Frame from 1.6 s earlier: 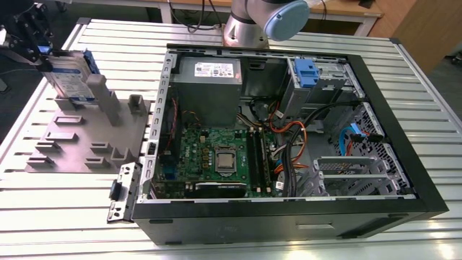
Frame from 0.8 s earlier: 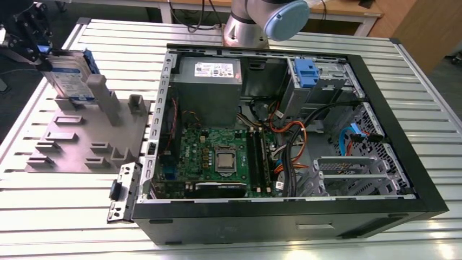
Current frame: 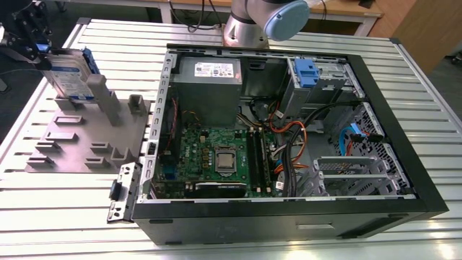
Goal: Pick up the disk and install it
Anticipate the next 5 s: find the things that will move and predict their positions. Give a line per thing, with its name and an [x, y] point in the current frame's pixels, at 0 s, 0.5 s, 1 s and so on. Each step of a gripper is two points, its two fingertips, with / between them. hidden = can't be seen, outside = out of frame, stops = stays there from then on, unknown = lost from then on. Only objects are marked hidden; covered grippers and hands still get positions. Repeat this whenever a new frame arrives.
black robot gripper: [46, 68]/[50, 61] [45, 67]/[49, 60] [45, 66]/[48, 58] [44, 65]/[47, 57] [43, 63]/[47, 56] [43, 63]/[46, 56] [42, 62]/[46, 55] [41, 61]/[45, 54] stops

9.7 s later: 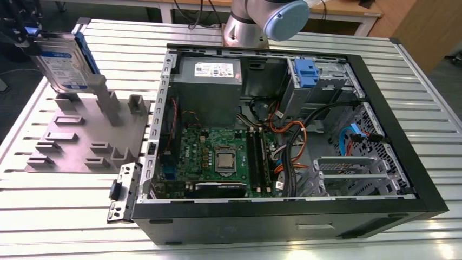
black robot gripper: [35, 53]/[39, 46] [35, 53]/[39, 45] [35, 52]/[38, 45] [34, 51]/[38, 44] [34, 51]/[38, 43] [33, 50]/[37, 42] [32, 49]/[36, 41] [32, 48]/[35, 40] [31, 46]/[34, 39] stops

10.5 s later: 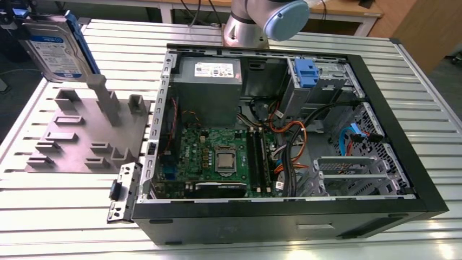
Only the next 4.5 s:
black robot gripper: [25, 37]/[28, 30] [24, 35]/[27, 28] [23, 34]/[26, 27] [22, 34]/[26, 26] [22, 33]/[25, 25] [21, 32]/[24, 25] [20, 31]/[24, 24] stops

